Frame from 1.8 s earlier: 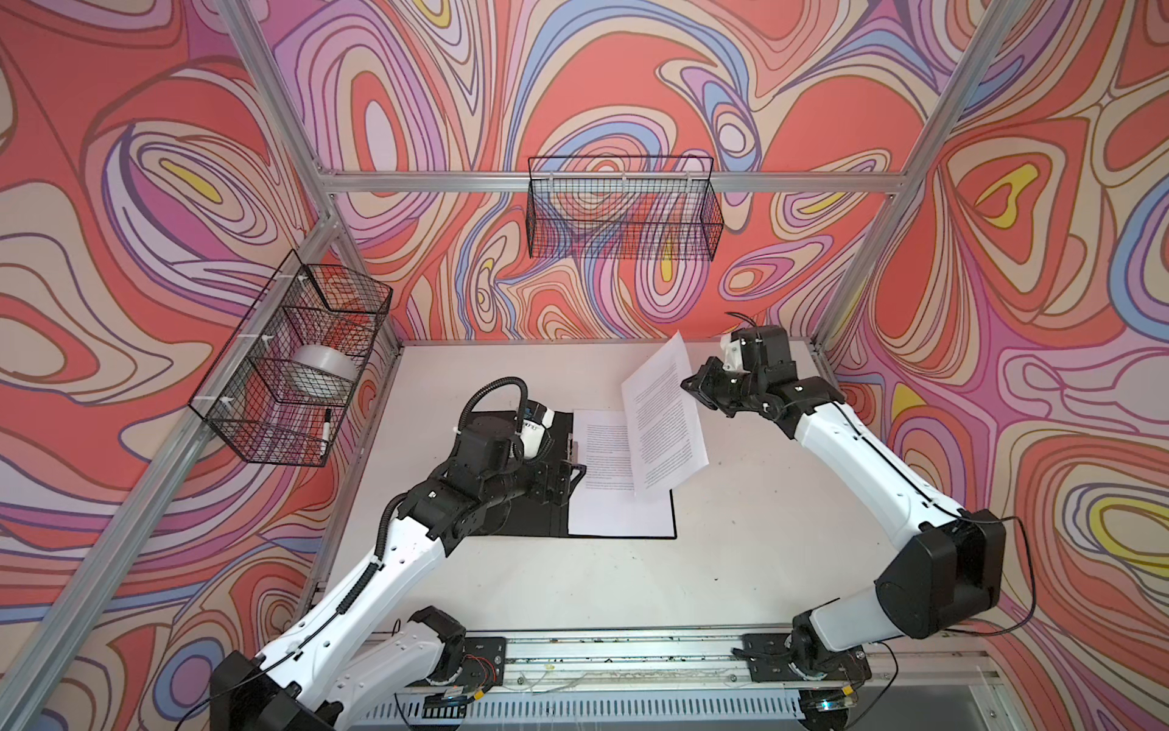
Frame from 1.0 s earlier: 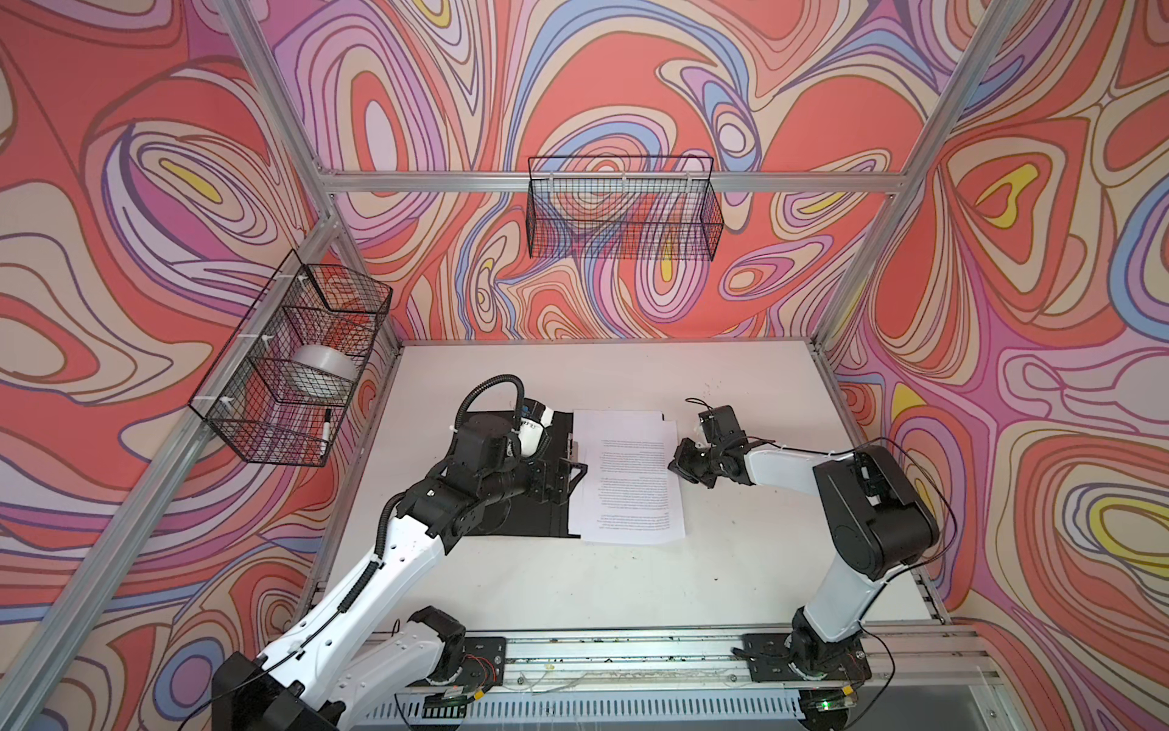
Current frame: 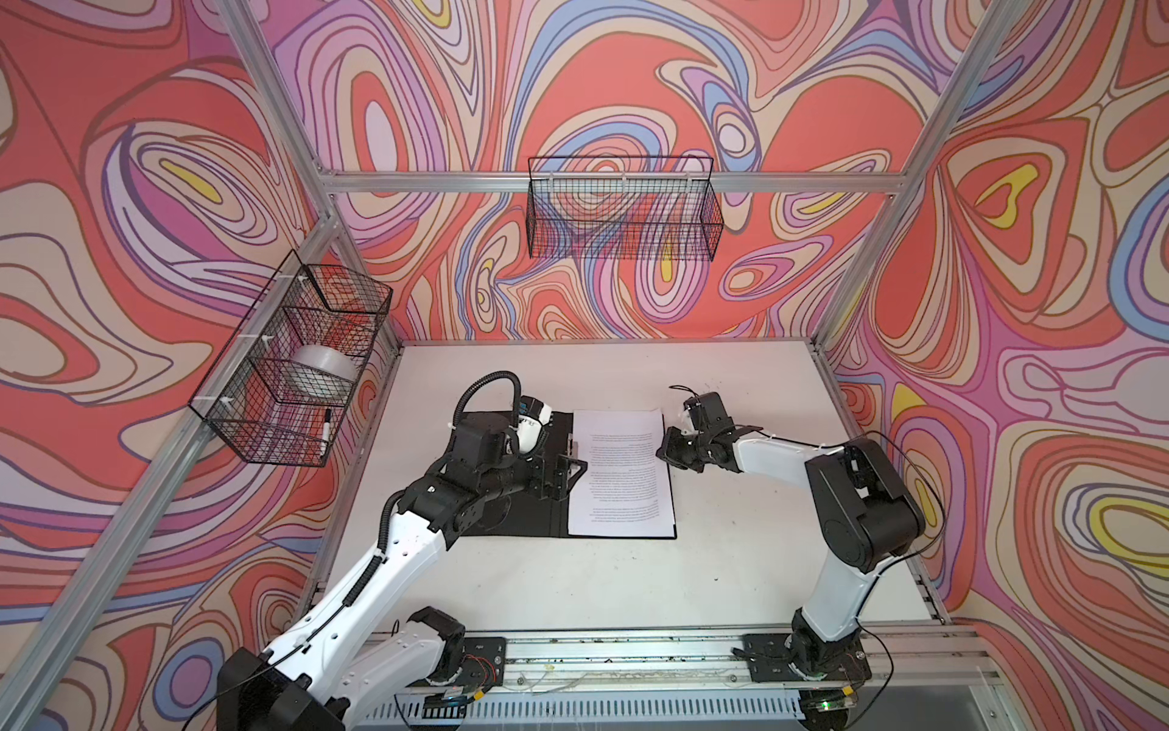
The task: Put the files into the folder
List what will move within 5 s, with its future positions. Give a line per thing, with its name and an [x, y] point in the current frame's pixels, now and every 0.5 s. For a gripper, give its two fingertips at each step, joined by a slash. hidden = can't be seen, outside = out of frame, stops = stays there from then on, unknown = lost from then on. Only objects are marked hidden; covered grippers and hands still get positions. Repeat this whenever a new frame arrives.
printed paper sheet: [617, 471] [617, 471] [617, 471] [617, 471] [619, 473] [619, 473] [619, 473] [640, 474] [658, 476] [666, 478] [669, 479]
orange folder with black interior: [561, 475] [561, 475] [561, 475] [561, 475] [561, 475] [561, 475] [561, 475] [578, 480] [594, 484] [602, 487] [605, 488]
robot's left gripper: [545, 452]/[584, 465] [546, 453]/[585, 465] [546, 452]/[585, 464] [545, 457]/[584, 466] [541, 458]/[581, 466] [539, 474]/[542, 473] [555, 474]/[557, 473] [580, 480]/[581, 480] [616, 484]/[618, 484] [591, 476]/[597, 472] [595, 449]/[618, 435]
robot's right gripper: [657, 453]/[657, 453] [652, 455]/[652, 456] [651, 455]/[652, 456] [650, 455]/[654, 457] [647, 451]/[667, 460] [654, 434]/[688, 448] [663, 443]/[694, 459] [675, 438]/[704, 456] [701, 436]/[729, 453] [659, 434]/[660, 434] [649, 452]/[650, 452]

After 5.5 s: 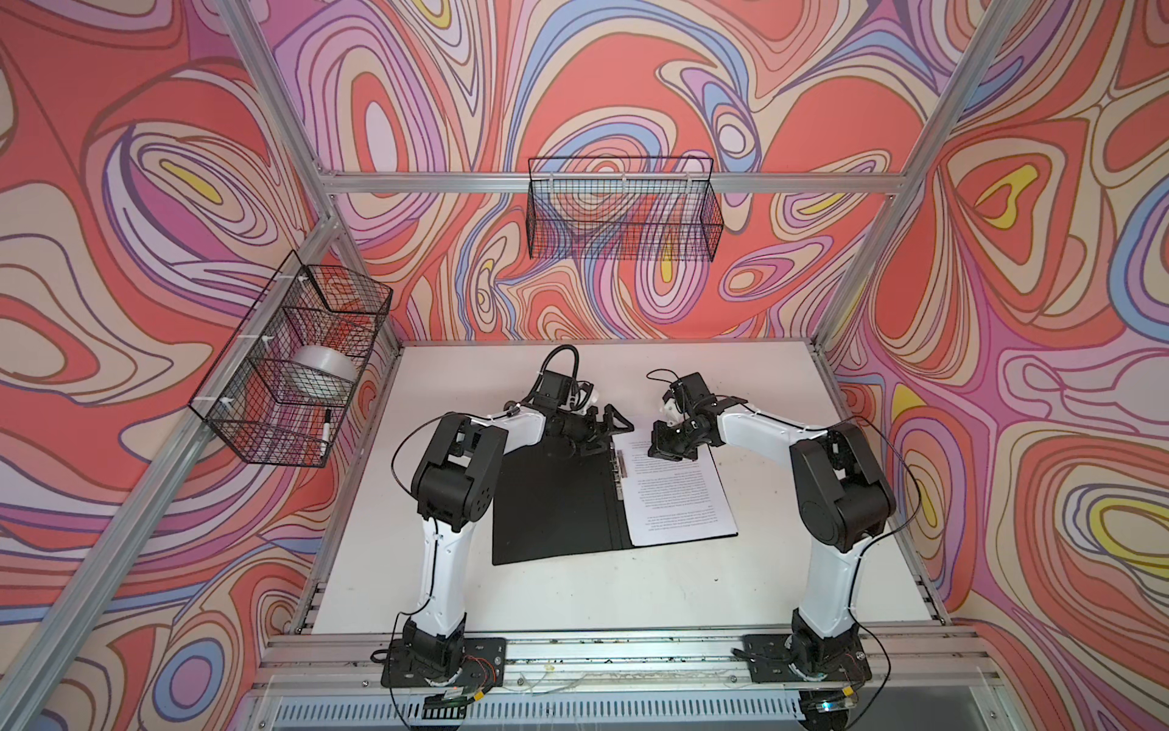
robot's left gripper: [609, 447]/[633, 428] [618, 443]/[637, 422] [618, 447]/[635, 423] [620, 446]/[636, 423] [622, 446]/[637, 423] [623, 445]/[638, 421] [625, 443]/[639, 420] [625, 438]/[638, 413] [601, 424]/[618, 400] [551, 474]/[585, 457] [536, 508]/[571, 489]
robot's right gripper: [649, 453]/[650, 453] [649, 454]/[650, 454] [651, 453]/[651, 453] [694, 429]/[718, 442] [689, 439]/[713, 451] [686, 439]/[708, 452] [683, 440]/[709, 450] [680, 438]/[706, 447] [684, 434]/[713, 443] [639, 445]/[649, 449] [622, 456]/[627, 460]

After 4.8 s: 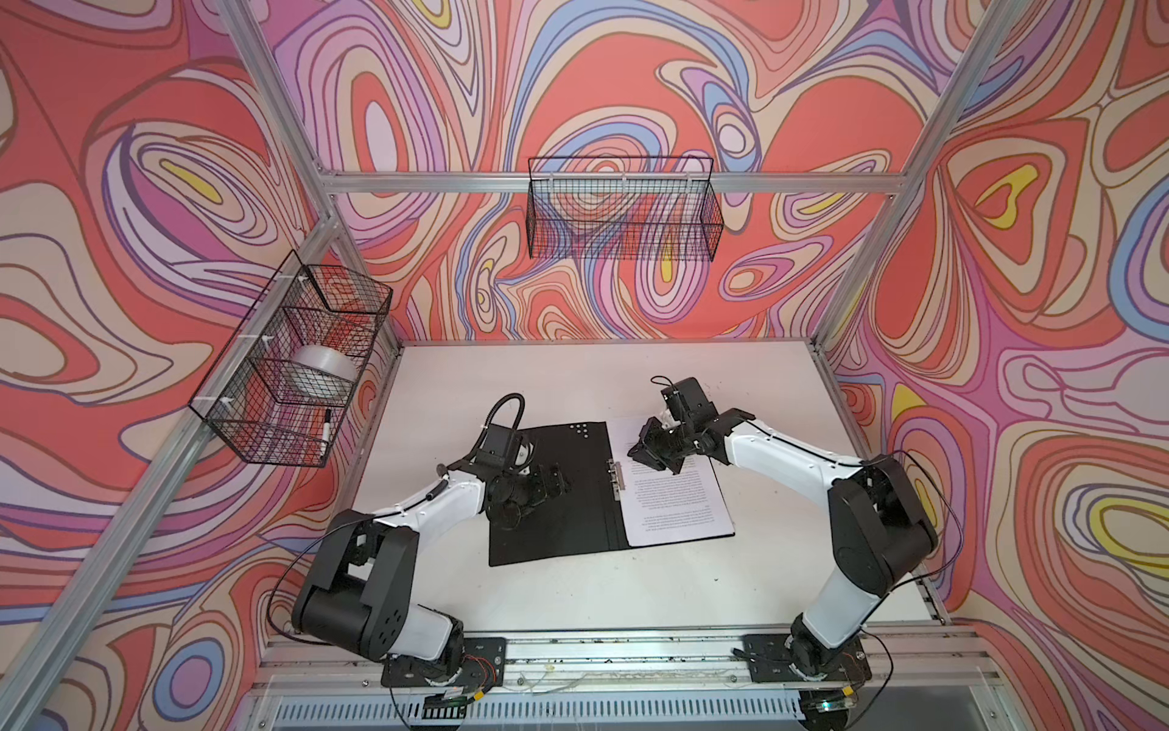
robot's left gripper: [536, 505]/[572, 488] [533, 509]/[567, 490] [532, 509]/[567, 490] [532, 508]/[567, 489] [537, 506]/[570, 486] [557, 496]/[587, 477] stops
robot's right gripper: [629, 453]/[633, 457] [610, 454]/[614, 459] [611, 464]/[615, 468] [611, 465]/[613, 467] [614, 469]/[614, 470] [622, 458]/[622, 459] [628, 455]/[629, 455] [626, 472]/[626, 473] [628, 483]/[629, 483] [628, 491]/[629, 491] [626, 492]/[627, 492]

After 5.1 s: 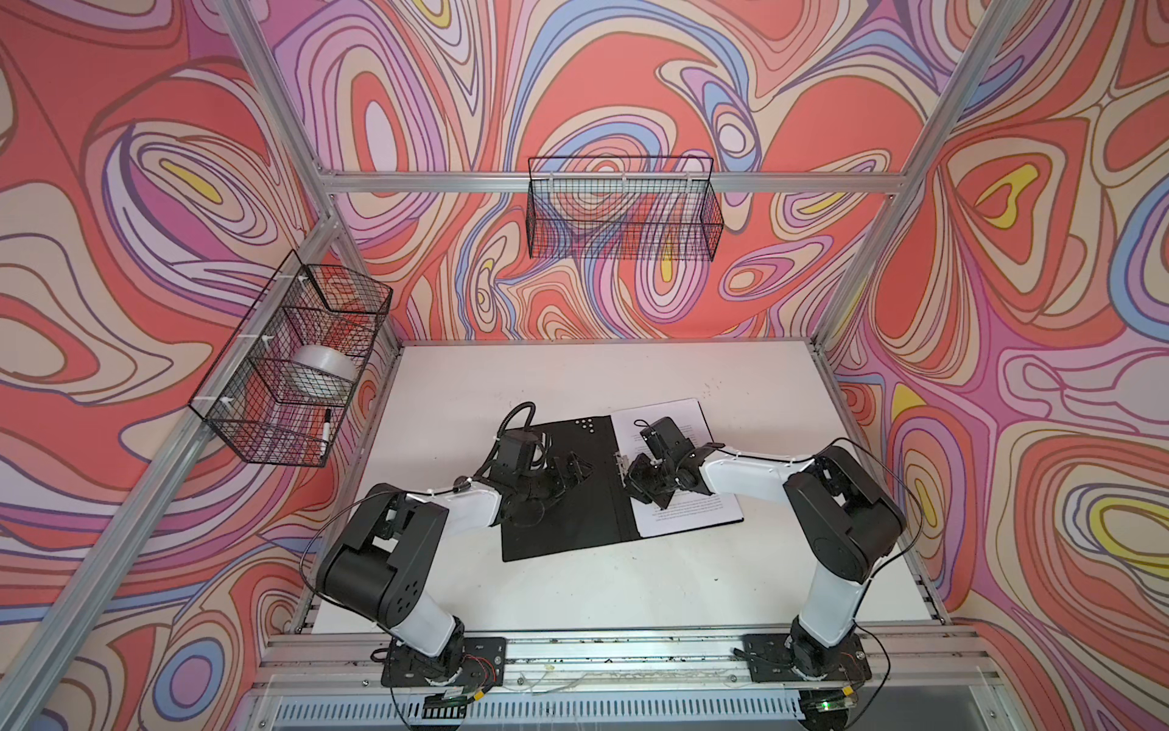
orange folder with black interior: [612, 481] [612, 481] [612, 481] [612, 481] [612, 481] [614, 478] [612, 474] [608, 471] [605, 470] [605, 466] [605, 452]
robot's left gripper: [565, 493]/[593, 472] [568, 491]/[595, 471] [565, 491]/[596, 470] [515, 479]/[547, 456] [489, 514]/[519, 484] [500, 508]/[530, 480] [507, 496]/[532, 466] [522, 475]/[541, 444] [542, 552]/[564, 515] [562, 537]/[577, 499] [570, 508]/[576, 476]
robot's right gripper: [626, 492]/[626, 492] [614, 485]/[625, 493] [606, 453]/[637, 463] [698, 437]/[731, 458] [717, 447]/[744, 473] [709, 453]/[732, 476] [708, 449]/[728, 470] [703, 450]/[722, 471] [699, 446]/[718, 469] [699, 448]/[719, 471] [696, 459]/[724, 474]

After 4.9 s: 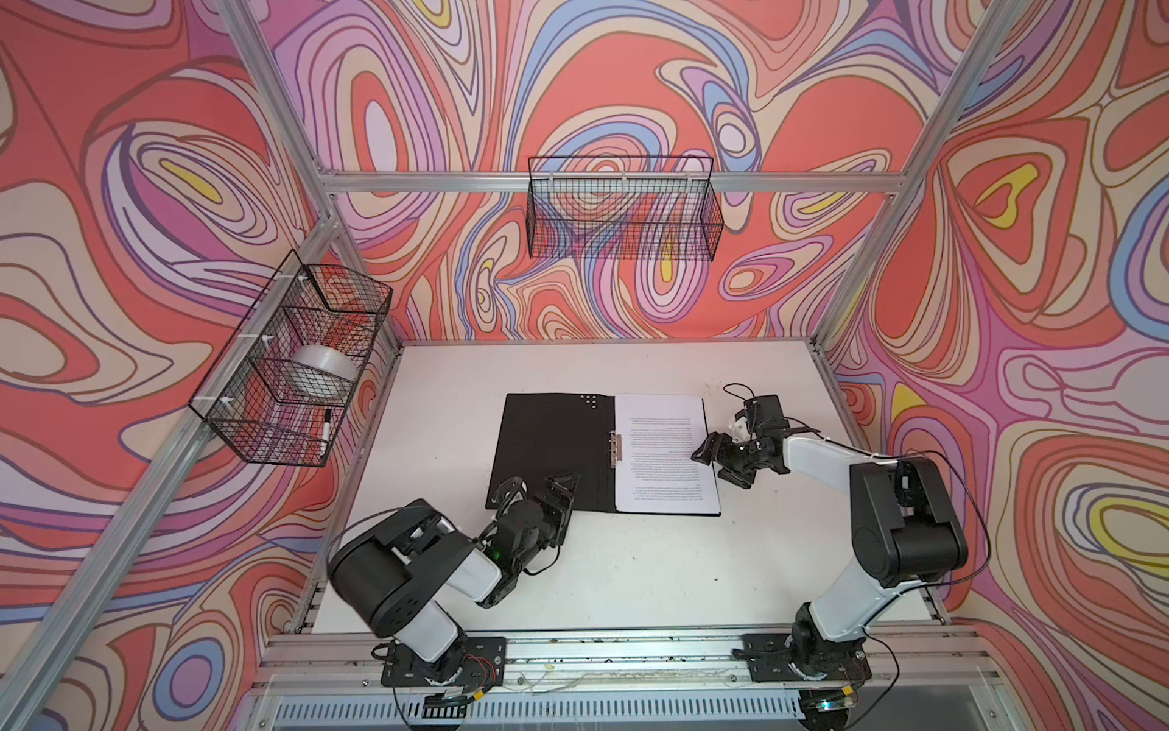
printed paper sheet: [663, 453] [664, 452] [664, 450] [663, 450] [663, 450] [683, 443] [700, 434] [711, 419] [721, 406] stops
orange folder with black interior: [605, 453] [607, 447] [607, 441] [609, 431] [618, 421] [651, 424] [673, 424] [676, 411] [681, 403] stops
robot's left gripper: [569, 512]/[577, 478] [573, 496]/[578, 467] [560, 478]/[571, 452] [549, 459]/[565, 437] [563, 435]/[579, 418] [597, 441]/[617, 435] [650, 464]/[675, 461] [609, 428]/[639, 417] [614, 432]/[646, 424] [624, 411]/[652, 399] [622, 411]/[649, 398]
robot's right gripper: [693, 457]/[719, 474] [670, 454]/[679, 456] [663, 468]/[664, 468] [660, 468]/[660, 468] [658, 467]/[658, 467] [674, 448]/[689, 456] [757, 410]/[783, 439] [733, 439]/[759, 463] [730, 435]/[755, 456] [741, 409]/[768, 432] [757, 386]/[784, 406]

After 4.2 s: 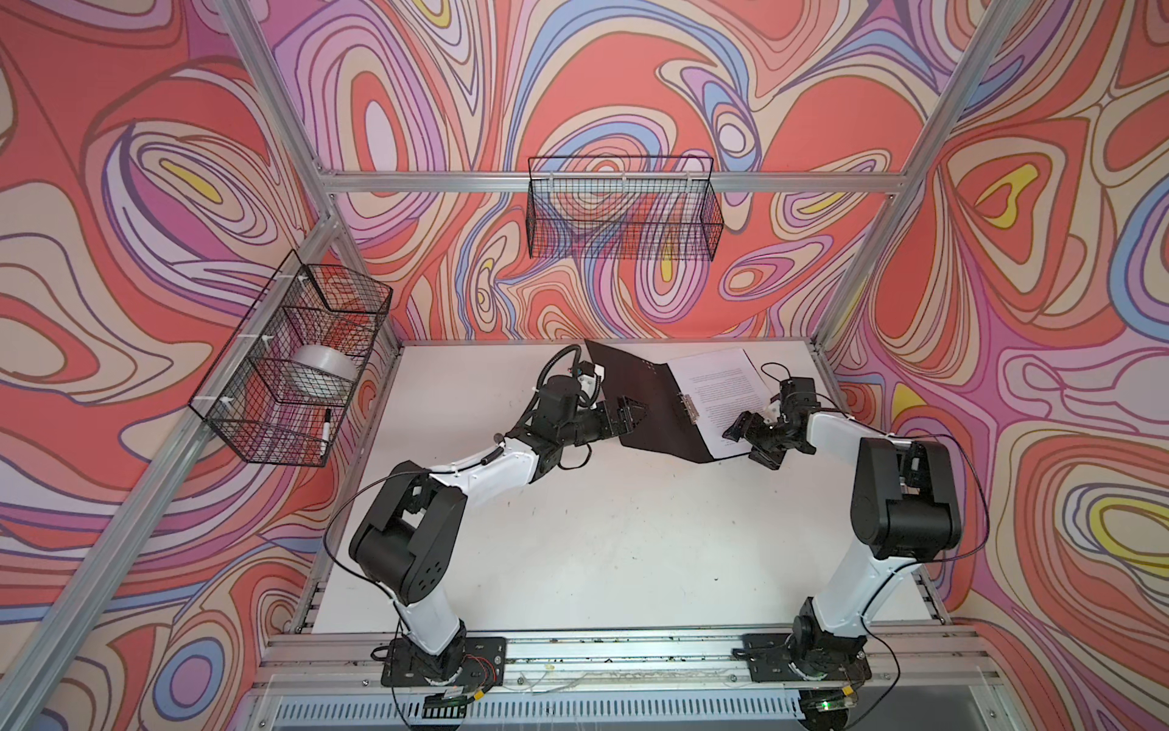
printed paper sheet: [725, 402] [724, 402] [724, 402] [716, 404] [681, 416] [645, 428] hidden hidden hidden hidden hidden
orange folder with black interior: [683, 402] [682, 401] [681, 401] [675, 402] [654, 410] [632, 418] [642, 423] [639, 428] [634, 428] [619, 451] [609, 473]
robot's left gripper: [620, 418]/[650, 409] [625, 409]/[653, 397] [618, 410]/[642, 395] [610, 406]/[631, 389] [580, 411]/[607, 400] [601, 406]/[628, 397] [636, 405]/[664, 394] [577, 424]/[608, 408] [585, 446]/[614, 431] [571, 469]/[601, 456] [537, 483]/[575, 470]
robot's right gripper: [724, 435]/[749, 455] [758, 382]/[785, 404] [756, 386]/[781, 405] [735, 388]/[758, 403] [676, 413]/[703, 420] [665, 413]/[694, 432] [710, 391]/[736, 417] [674, 409]/[700, 427] [661, 418]/[684, 432] [649, 446]/[671, 456] [644, 466]/[680, 479]

